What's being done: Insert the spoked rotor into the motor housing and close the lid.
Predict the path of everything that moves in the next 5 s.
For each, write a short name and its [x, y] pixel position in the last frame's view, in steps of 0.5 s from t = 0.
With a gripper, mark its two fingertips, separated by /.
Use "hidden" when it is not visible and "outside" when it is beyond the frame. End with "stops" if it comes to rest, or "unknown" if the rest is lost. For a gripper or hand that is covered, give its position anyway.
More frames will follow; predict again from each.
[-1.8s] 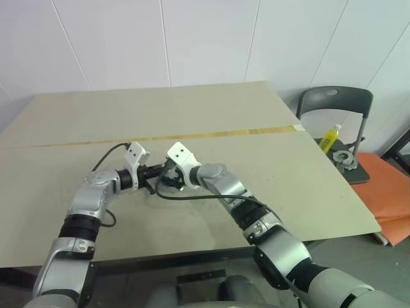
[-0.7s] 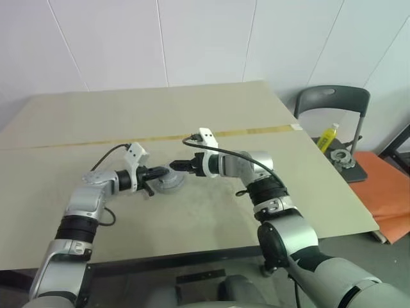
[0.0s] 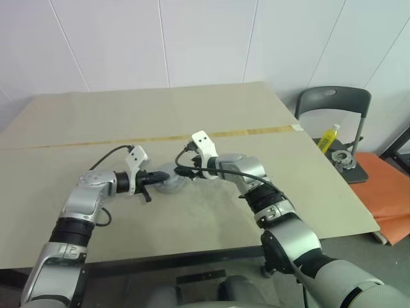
left gripper: [168, 174]/[170, 176] [168, 174]/[170, 176] [168, 174]/[170, 176] [168, 174]/[170, 176] [168, 174]/[170, 176] [168, 174]/[170, 176] [168, 174]/[170, 176] [167, 173]/[169, 176] [158, 173]/[160, 176] [150, 174]/[152, 176] [150, 173]/[152, 175]
right gripper: [176, 168]/[174, 171] [177, 167]/[181, 172] [178, 165]/[189, 173] [181, 163]/[196, 173] [180, 164]/[194, 177] [179, 165]/[191, 181] [171, 162]/[184, 178] [166, 166]/[181, 180] [166, 170]/[182, 184] stops

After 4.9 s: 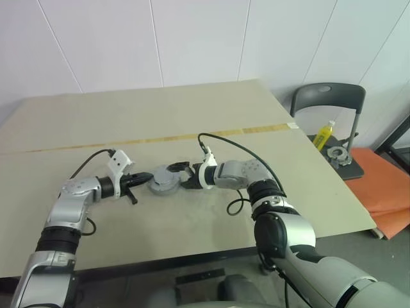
gray round motor housing with lid: [165, 180] [162, 177] [160, 174] [159, 169] [158, 159] [158, 151] [158, 150] [158, 150] [158, 150] [157, 150] [147, 147]
left gripper: [151, 174]/[154, 176] [145, 168]/[147, 170] [138, 163]/[139, 164] [133, 158]/[133, 162] [132, 157]/[134, 168] [136, 154]/[139, 170] [143, 150]/[145, 164] [149, 146]/[151, 158] [150, 145]/[152, 158] [149, 146]/[151, 158] [139, 143]/[142, 155]
right gripper: [167, 168]/[180, 184] [167, 167]/[178, 180] [168, 166]/[175, 176] [169, 162]/[174, 170] [169, 154]/[174, 163] [170, 147]/[174, 156] [170, 146]/[173, 156] [170, 145]/[173, 155] [169, 145]/[173, 155] [167, 143]/[173, 156] [154, 149]/[157, 158]

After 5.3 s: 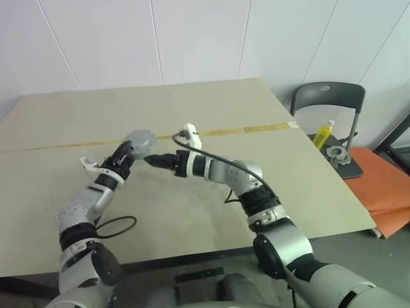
gray round motor housing with lid: [139, 144] [118, 151] [95, 159] [71, 167] [76, 166] hidden [72, 167] stops
left gripper: [130, 141]/[135, 152] [110, 147]/[115, 156] [88, 154]/[93, 162] [67, 161]/[72, 167] [79, 158]/[89, 162] [89, 143]/[116, 143] [127, 147]/[149, 157] [142, 162]/[161, 176] [142, 158]/[161, 172] stops
right gripper: [145, 157]/[143, 159] [148, 159]/[142, 166] [152, 157]/[143, 169] [156, 156]/[145, 173] [161, 154]/[150, 169] [186, 143]/[173, 157] [213, 148]/[201, 160] [220, 153]/[209, 164] [220, 158]/[209, 171] [224, 160]/[214, 172] [225, 159]/[214, 172]

